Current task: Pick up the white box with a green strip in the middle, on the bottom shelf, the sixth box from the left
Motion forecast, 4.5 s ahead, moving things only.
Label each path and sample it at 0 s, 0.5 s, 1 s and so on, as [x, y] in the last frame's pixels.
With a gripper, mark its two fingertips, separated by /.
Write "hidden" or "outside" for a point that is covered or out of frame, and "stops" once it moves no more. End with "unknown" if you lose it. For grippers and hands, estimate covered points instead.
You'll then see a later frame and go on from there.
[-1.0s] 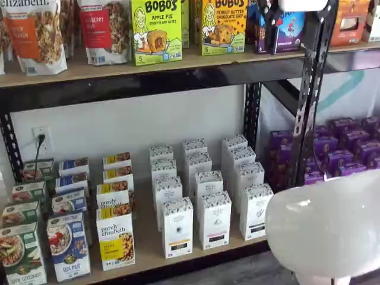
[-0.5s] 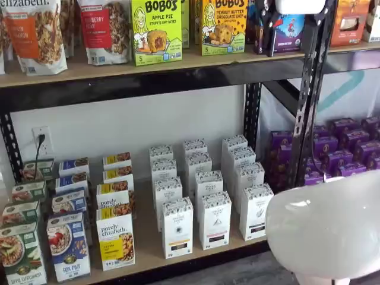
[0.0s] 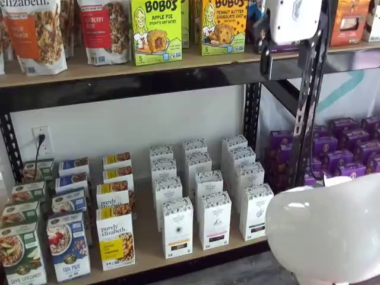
robot gripper: [266, 78]/[302, 74] [258, 107]/[293, 102] [254, 140]/[287, 134] [250, 172]/[280, 166] [247, 191]/[276, 185] [245, 201]/[273, 195] [243, 209]/[271, 203] [242, 210]/[270, 204] stops

